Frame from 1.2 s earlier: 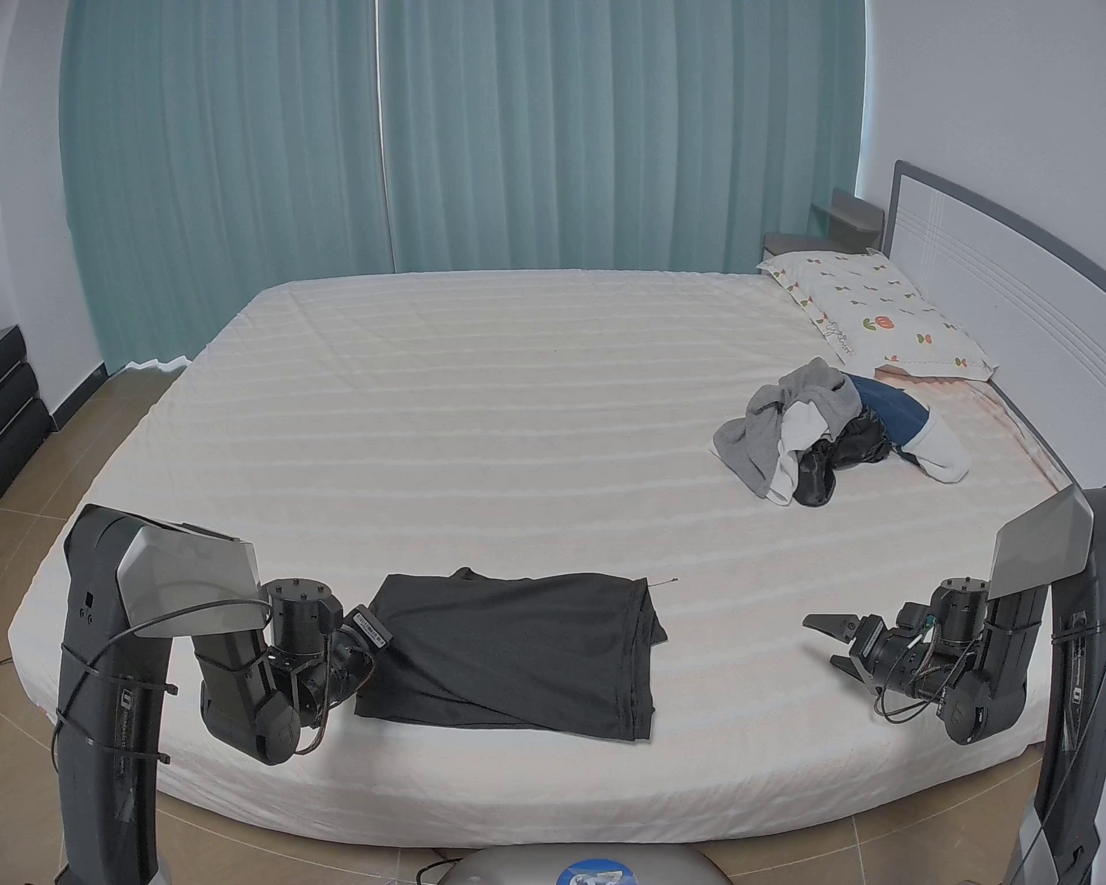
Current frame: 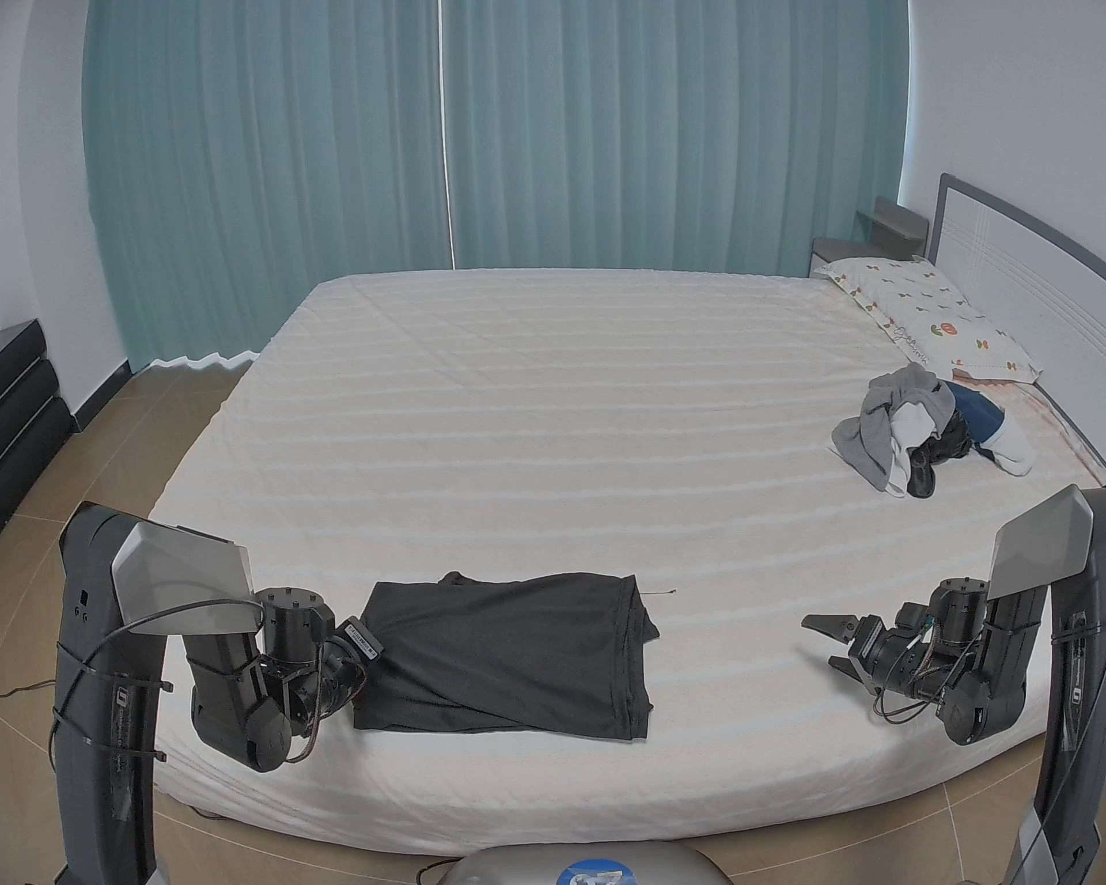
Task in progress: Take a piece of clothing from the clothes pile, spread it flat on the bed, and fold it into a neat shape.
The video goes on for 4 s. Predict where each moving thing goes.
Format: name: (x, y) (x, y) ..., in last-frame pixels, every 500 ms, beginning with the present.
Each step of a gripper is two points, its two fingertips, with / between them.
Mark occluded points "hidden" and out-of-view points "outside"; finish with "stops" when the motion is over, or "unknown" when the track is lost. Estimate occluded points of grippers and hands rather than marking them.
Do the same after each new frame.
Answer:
robot's left gripper: (360, 637)/(364, 633) (341, 658)/(385, 619) (317, 644)/(359, 594) (276, 592)/(325, 546) (185, 507)/(253, 482) (89, 537)/(157, 528) (44, 686)/(123, 720) (59, 732)/(132, 769) (72, 741)/(152, 790)
robot's right gripper: (809, 613)/(834, 652) (809, 613)/(834, 652) (814, 607)/(842, 646) (822, 552)/(855, 589) (907, 536)/(945, 552) (973, 651)/(1018, 622) (1007, 758)/(1070, 695) (1023, 762)/(1086, 706) (1029, 756)/(1089, 705)

